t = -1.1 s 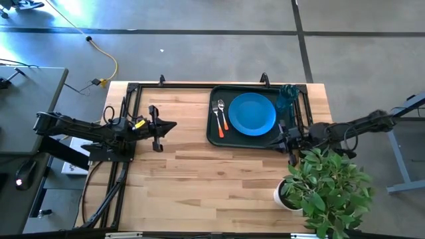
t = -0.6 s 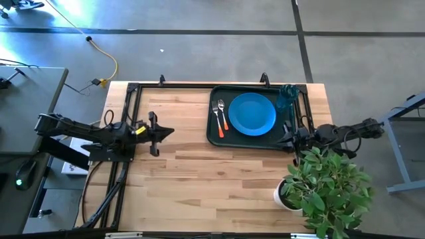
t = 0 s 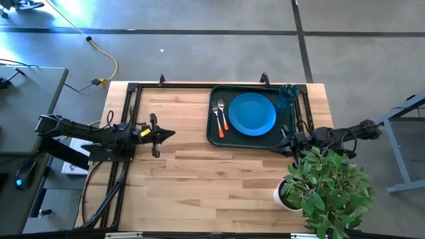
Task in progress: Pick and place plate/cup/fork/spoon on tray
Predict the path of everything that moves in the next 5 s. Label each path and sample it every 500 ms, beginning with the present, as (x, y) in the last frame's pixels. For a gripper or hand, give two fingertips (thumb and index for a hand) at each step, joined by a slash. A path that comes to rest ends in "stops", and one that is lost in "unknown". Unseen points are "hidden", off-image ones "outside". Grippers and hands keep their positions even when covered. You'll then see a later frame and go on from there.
robot's left gripper: (175, 133)/(175, 133) (168, 131)/(168, 131) (166, 133)/(166, 133) (159, 133)/(159, 133) (165, 138)/(165, 138) (167, 138)/(167, 138) stops

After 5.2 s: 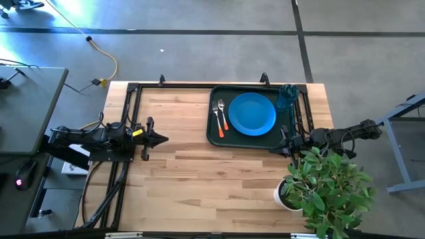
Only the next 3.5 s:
human hand: outside outside (5, 191)/(13, 177) (9, 185)/(19, 173) (12, 174)/(19, 160) stops

